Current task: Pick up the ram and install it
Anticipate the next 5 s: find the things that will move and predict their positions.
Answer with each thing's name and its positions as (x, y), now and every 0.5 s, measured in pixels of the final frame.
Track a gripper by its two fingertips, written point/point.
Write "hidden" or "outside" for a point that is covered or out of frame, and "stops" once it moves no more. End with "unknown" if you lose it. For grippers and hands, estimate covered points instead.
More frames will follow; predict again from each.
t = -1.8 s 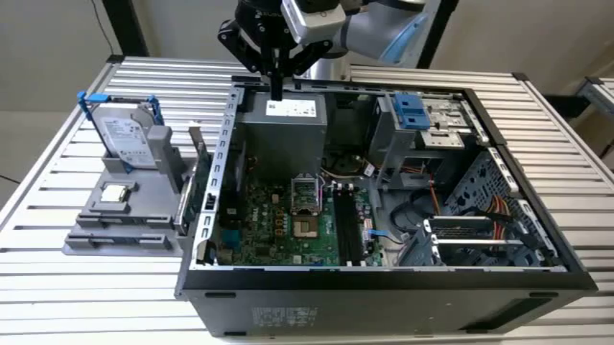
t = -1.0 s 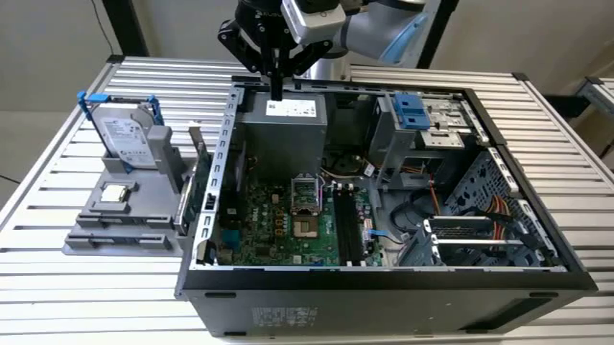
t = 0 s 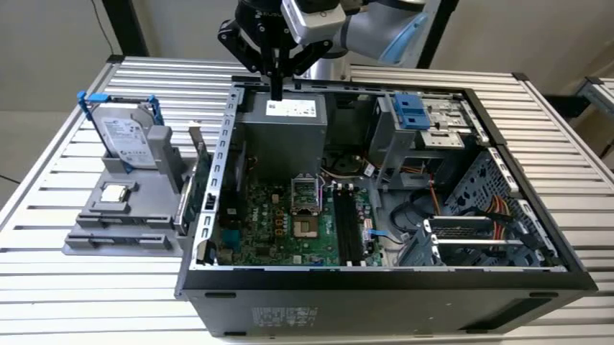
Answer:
gripper: (278, 97)/(278, 97) (278, 97)/(278, 97) (278, 97)/(278, 97) (278, 97)/(278, 97) (275, 97)/(275, 97) (272, 97)/(272, 97) (269, 97)/(269, 97) (267, 97)/(267, 97) stops

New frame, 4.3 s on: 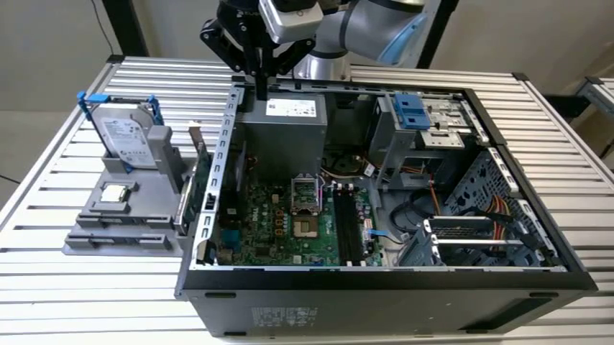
gripper: (264, 97)/(264, 97) (263, 97)/(263, 97) (262, 97)/(262, 97) (260, 97)/(260, 97) (257, 97)/(257, 97) (255, 96)/(255, 96) (253, 96)/(253, 96) (252, 96)/(252, 96) stops

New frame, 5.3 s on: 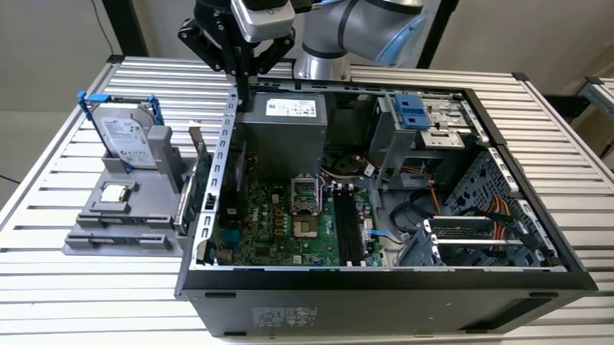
gripper: (247, 96)/(247, 96) (246, 96)/(246, 96) (244, 96)/(244, 96) (243, 96)/(243, 96) (241, 96)/(241, 96) (240, 96)/(240, 96) (239, 96)/(239, 96) (238, 96)/(238, 96) stops

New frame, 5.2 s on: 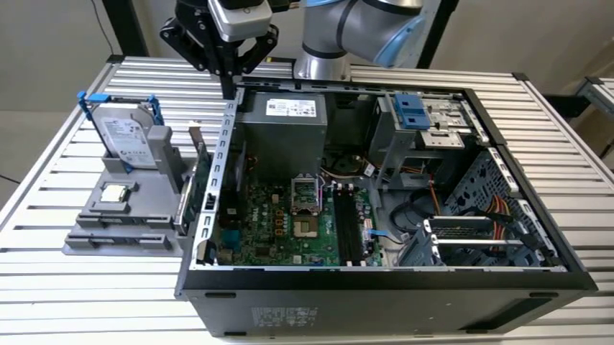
gripper: (232, 96)/(232, 96) (230, 96)/(230, 96) (229, 96)/(229, 96) (229, 96)/(229, 96) (227, 96)/(227, 96) (224, 95)/(224, 95) (221, 95)/(221, 95) (215, 95)/(215, 95) (205, 95)/(205, 95) (196, 94)/(196, 94) (195, 94)/(195, 94)

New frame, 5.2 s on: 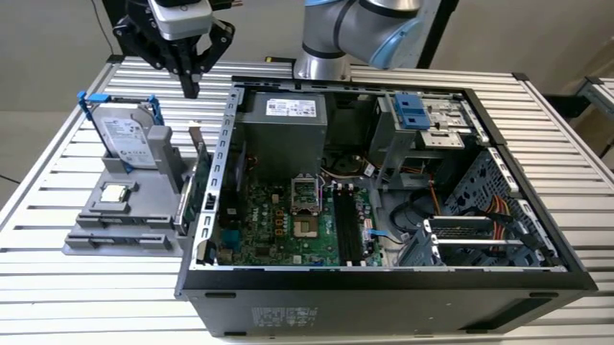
gripper: (194, 94)/(194, 94) (190, 94)/(190, 94) (184, 94)/(184, 94) (179, 94)/(179, 94) (174, 94)/(174, 94) (169, 94)/(169, 94) (165, 94)/(165, 94) (164, 94)/(164, 94) (162, 94)/(162, 94) (157, 94)/(157, 94) (152, 94)/(152, 94)

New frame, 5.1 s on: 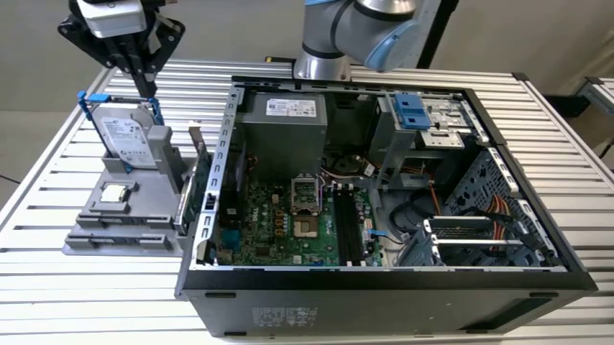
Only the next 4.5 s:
gripper: (151, 94)/(151, 94) (146, 93)/(146, 93) (141, 93)/(141, 93) (136, 93)/(136, 93) (131, 93)/(131, 93) (127, 93)/(127, 93) (124, 93)/(124, 93) (120, 93)/(120, 93) (116, 93)/(116, 93) (112, 93)/(112, 93)

